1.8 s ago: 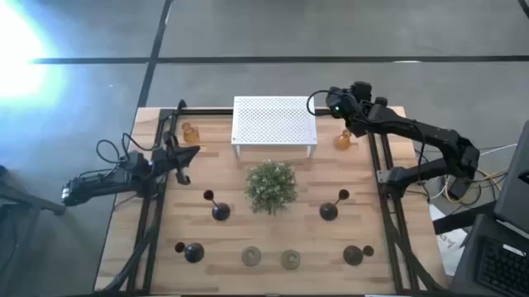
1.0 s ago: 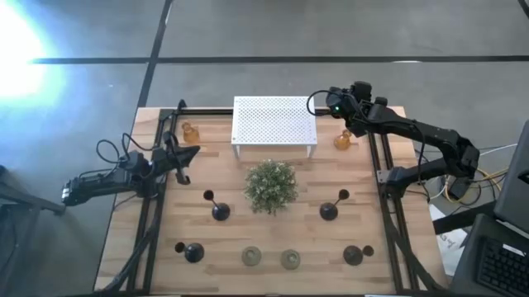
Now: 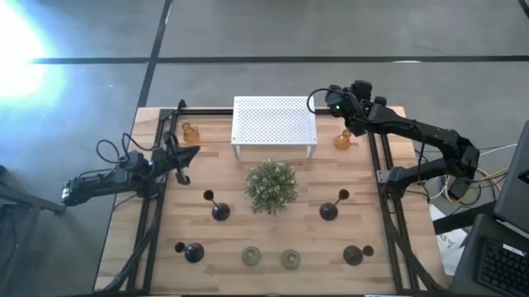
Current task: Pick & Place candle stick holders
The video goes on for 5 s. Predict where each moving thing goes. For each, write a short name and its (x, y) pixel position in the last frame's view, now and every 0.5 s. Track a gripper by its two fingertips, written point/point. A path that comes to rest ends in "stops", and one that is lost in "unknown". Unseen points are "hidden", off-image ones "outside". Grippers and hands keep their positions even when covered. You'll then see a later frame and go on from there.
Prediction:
robot's right gripper: (353, 85)/(357, 87) (346, 89)/(350, 87) (351, 112)/(352, 110) (356, 127)/(357, 126) (346, 140)/(348, 140) (347, 148)/(349, 148) (340, 149)/(347, 148) (335, 143)/(347, 141) (333, 139)/(345, 137) (330, 134)/(342, 132) (332, 127)/(343, 126)

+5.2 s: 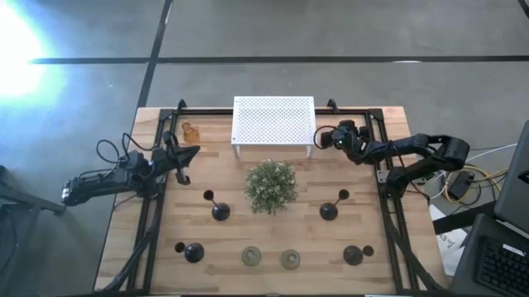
amber glass vase: hidden hidden (349, 116) (322, 103) (305, 96) (303, 98) (301, 100) stops
robot's right gripper: (334, 127)/(341, 126) (339, 126)/(345, 125) (342, 105)/(349, 103) (314, 92)/(319, 87) (299, 91)/(304, 86) (292, 93)/(297, 89) (294, 95)/(299, 91) (298, 98)/(302, 93) (298, 98)/(302, 94) (296, 98)/(302, 93) (294, 97)/(305, 88)

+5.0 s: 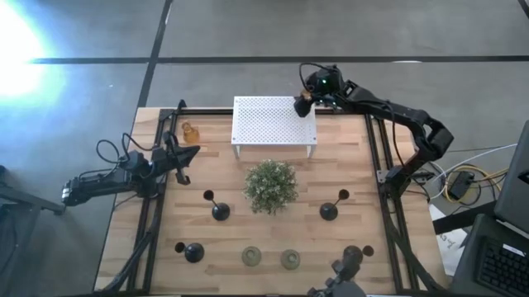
robot's right gripper: (294, 97)/(305, 88) (307, 78)/(320, 67) (340, 83)/(350, 66) (348, 128)/(344, 106) (343, 162)/(341, 139) (356, 212)/(346, 189) (353, 233)/(350, 215) (347, 225)/(352, 212) (341, 208)/(349, 198) (338, 205)/(347, 196) (333, 200)/(342, 191)

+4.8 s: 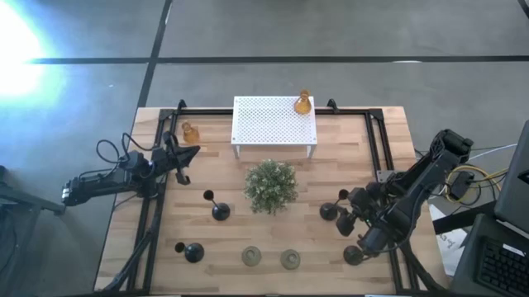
black candlestick holder: (334, 205) (334, 205) (335, 199) (338, 181) (332, 152) (318, 122) (296, 103) (287, 91) (285, 86) stops
robot's right gripper: (334, 204)/(343, 195) (335, 198)/(340, 192) (336, 193)/(336, 193) (337, 177)/(337, 177) (336, 143)/(337, 143) (319, 116)/(319, 116) (294, 93)/(295, 93) (279, 85)/(279, 85) (283, 77)/(283, 77) (282, 77)/(282, 77) (282, 81)/(282, 81)

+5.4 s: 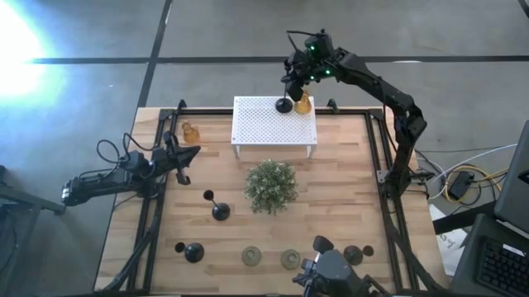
robot's right gripper: (283, 80)/(283, 80) (283, 80)/(283, 80) (287, 78)/(287, 78) (286, 80)/(286, 80) (286, 81)/(286, 81) (284, 86)/(286, 81) (284, 87)/(289, 78) (298, 85)/(304, 77) (324, 93)/(329, 84) (332, 118)/(336, 110) (318, 117)/(322, 110)

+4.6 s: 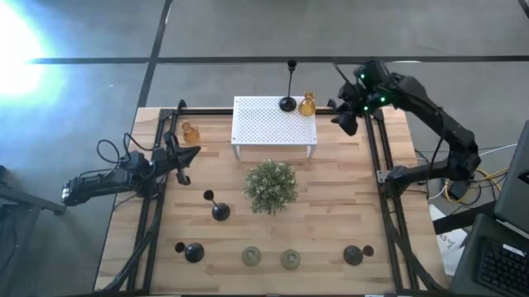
robot's left gripper: (201, 148)/(201, 148) (200, 148)/(200, 148) (200, 148)/(200, 148) (201, 148)/(201, 148) (202, 149)/(202, 149) (201, 147)/(201, 147) (200, 143)/(200, 143) (190, 135)/(190, 135) (205, 161)/(205, 161) (210, 186)/(210, 186) (211, 195)/(211, 195)
robot's right gripper: (331, 121)/(334, 113) (318, 113)/(322, 107) (313, 101)/(313, 101) (311, 101)/(311, 101) (311, 101)/(311, 101) (339, 112)/(339, 112) (344, 128)/(344, 128) (341, 139)/(341, 139) (339, 139)/(339, 139) stops

